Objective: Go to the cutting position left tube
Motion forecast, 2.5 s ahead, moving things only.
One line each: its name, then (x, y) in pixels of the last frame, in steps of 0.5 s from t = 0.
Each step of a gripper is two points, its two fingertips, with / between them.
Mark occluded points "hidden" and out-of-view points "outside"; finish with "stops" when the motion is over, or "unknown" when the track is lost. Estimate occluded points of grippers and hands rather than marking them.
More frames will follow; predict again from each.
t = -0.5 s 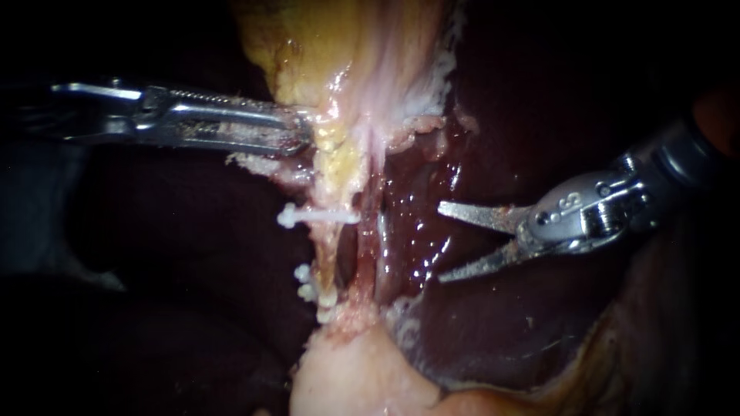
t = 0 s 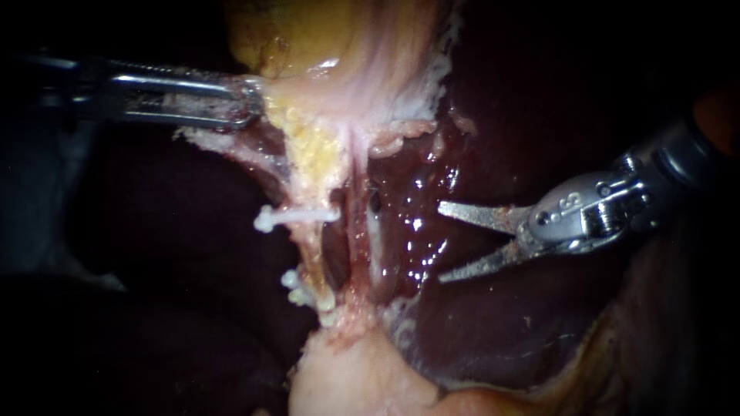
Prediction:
right gripper: (439, 208)/(439, 278) (386, 230)/(383, 304) (339, 247)/(328, 317) (312, 234)/(299, 294) (262, 240)/(247, 296) (225, 247)/(221, 307)

